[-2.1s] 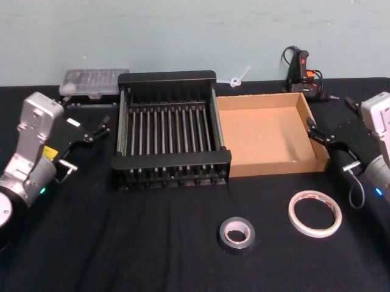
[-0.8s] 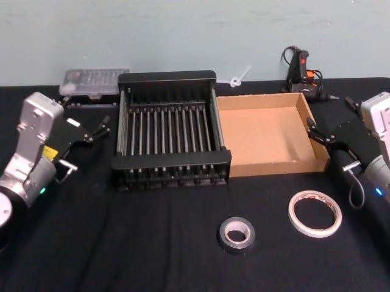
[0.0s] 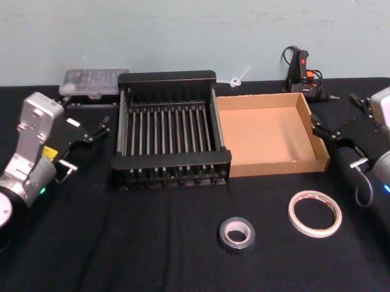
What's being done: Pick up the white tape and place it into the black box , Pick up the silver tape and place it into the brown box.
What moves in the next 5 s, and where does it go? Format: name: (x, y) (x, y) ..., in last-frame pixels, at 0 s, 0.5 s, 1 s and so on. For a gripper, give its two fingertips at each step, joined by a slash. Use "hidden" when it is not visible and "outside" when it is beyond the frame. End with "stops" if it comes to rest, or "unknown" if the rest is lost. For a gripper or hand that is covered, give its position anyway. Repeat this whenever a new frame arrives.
robot's right gripper: (314, 115)/(350, 97) (320, 123)/(355, 104) (318, 150)/(351, 131) (316, 173)/(346, 154) (314, 193)/(344, 175) (312, 202)/(341, 185) (311, 205)/(340, 188) (312, 206)/(340, 189) (312, 205)/(340, 189) (312, 205)/(340, 189) (314, 203)/(336, 191)

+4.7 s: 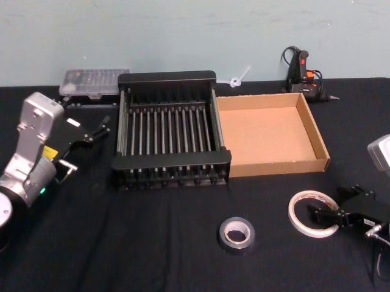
white tape roll: (315, 214) (315, 214) (315, 214) (314, 214) (305, 197) (296, 180) (279, 162) (251, 144) (226, 133) (206, 126) (190, 121)
robot's right gripper: (312, 205)/(339, 189) (317, 202)/(334, 192) (325, 198)/(329, 196) (326, 198)/(329, 196) (326, 193)/(329, 191) (316, 170)/(319, 168) (290, 144)/(294, 142) (263, 126)/(267, 124) (237, 115)/(240, 112) (217, 108)/(220, 105) (200, 104)/(202, 101)

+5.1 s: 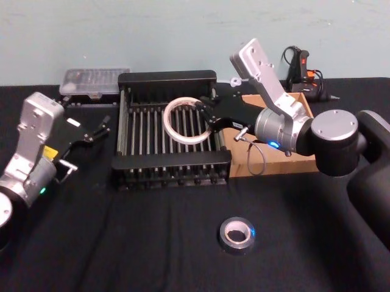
white tape roll: (188, 120) (188, 120) (188, 150) stops
robot's right gripper: (198, 103)/(201, 101) (198, 103)/(201, 101) (192, 107)/(205, 96) (187, 113)/(211, 91) (190, 110)/(216, 88) (211, 110)/(238, 87) (239, 138)/(265, 112) (247, 178)/(270, 151) (244, 207)/(264, 177) (241, 222)/(259, 192) (238, 227)/(256, 198)

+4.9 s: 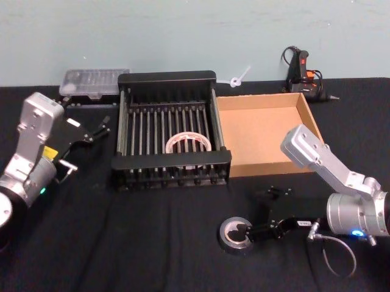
silver tape roll: (237, 235) (237, 235) (237, 235) (237, 235) (237, 235) (238, 232) (240, 231) (242, 231) (246, 217) (255, 182) (268, 148)
robot's right gripper: (238, 226)/(256, 197) (236, 230)/(254, 201) (234, 231)/(252, 202) (233, 233)/(251, 204) (233, 233)/(250, 204) (234, 229)/(248, 208) (240, 222)/(245, 214) (241, 221)/(245, 215) (241, 216)/(245, 211) (257, 174)/(261, 169) (271, 140)/(276, 136)

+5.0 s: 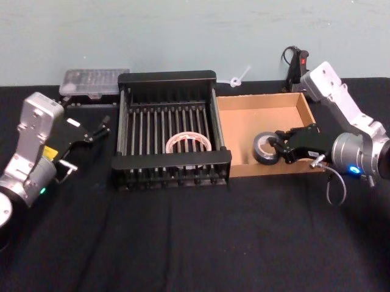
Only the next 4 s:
silver tape roll: (268, 148) (271, 136) (272, 135) (277, 145) stops
robot's right gripper: (271, 140)/(276, 136) (276, 129)/(281, 125) (277, 128)/(282, 124) (273, 130)/(284, 123) (266, 134)/(290, 119) (265, 135)/(291, 118) (280, 101)/(313, 87) (297, 107)/(332, 95) (303, 112)/(339, 102)

